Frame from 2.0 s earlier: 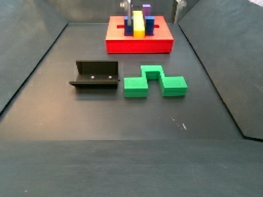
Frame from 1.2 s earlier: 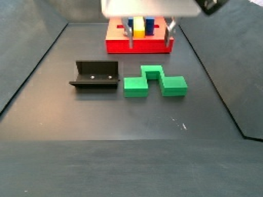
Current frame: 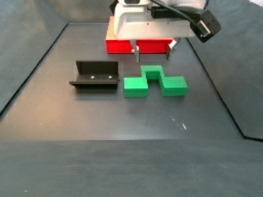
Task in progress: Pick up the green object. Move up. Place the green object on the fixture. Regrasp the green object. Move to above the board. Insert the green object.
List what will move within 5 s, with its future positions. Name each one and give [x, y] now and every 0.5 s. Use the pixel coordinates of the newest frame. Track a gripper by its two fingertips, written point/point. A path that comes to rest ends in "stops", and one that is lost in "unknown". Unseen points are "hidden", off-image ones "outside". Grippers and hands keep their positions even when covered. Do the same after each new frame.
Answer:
green arch-shaped block: [155, 82] [155, 82] [155, 82] [155, 82] [156, 82] [159, 82] [158, 82] [155, 81] [155, 71] [147, 59] [127, 43]
gripper: [137, 60]/[165, 59] [139, 65]/[167, 63] [139, 68]/[166, 67] [139, 73]/[166, 71] [139, 73]/[166, 71] [146, 72]/[158, 71] [145, 71]/[157, 71] [143, 71]/[155, 71] [144, 56]/[157, 56] [137, 48]/[150, 48] [117, 24]/[132, 24]

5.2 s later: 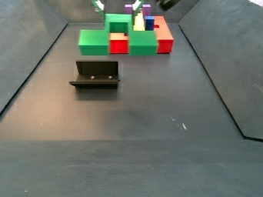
green arch-shaped block: [118, 37] [101, 38] [93, 39] [89, 47] [89, 55] [91, 62] [92, 66] stops
gripper: [110, 22]/[125, 22] [95, 19]/[111, 21] [88, 19]/[104, 21] [81, 30]/[95, 31] [84, 40]/[98, 40] [86, 46]/[99, 46] [78, 48]/[108, 49] [77, 47]/[107, 48] [74, 28]/[106, 30] [70, 28]/[104, 31] [66, 25]/[101, 26]

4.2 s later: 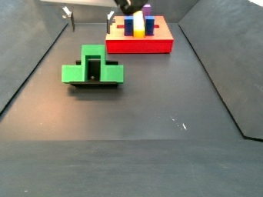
green arch-shaped block: [93, 68] [93, 68] [93, 68] [93, 68] [93, 68] [93, 68] [93, 68] [91, 67] [89, 67] [88, 66] [87, 65]
gripper: [72, 28]/[105, 31] [69, 27]/[103, 29] [65, 24]/[100, 24] [67, 24]/[99, 24] [73, 36]/[104, 35] [77, 43]/[108, 43] [77, 51]/[106, 51] [75, 54]/[104, 54] [84, 54]/[97, 54] [82, 53]/[95, 53] [80, 52]/[94, 53]

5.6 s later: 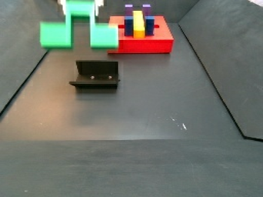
green arch-shaped block: [80, 28] [88, 0] hidden hidden hidden hidden hidden [138, 2] [138, 3] [140, 6] [140, 8]
gripper: [73, 18]/[89, 19] outside outside outside outside outside outside outside outside outside outside

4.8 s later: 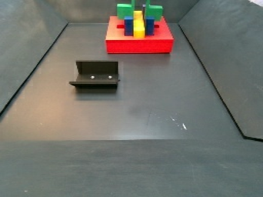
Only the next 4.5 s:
green arch-shaped block: [140, 7] [140, 9] [141, 12] [140, 14] [138, 15] [138, 16] [138, 16] [138, 16] [139, 17] [139, 19]
gripper: outside outside outside [135, 0]/[145, 1] [132, 2]/[142, 3] [132, 4]/[142, 4] [132, 4]/[142, 5] [132, 5]/[142, 5] [134, 6]/[144, 6] [133, 12]/[143, 12]

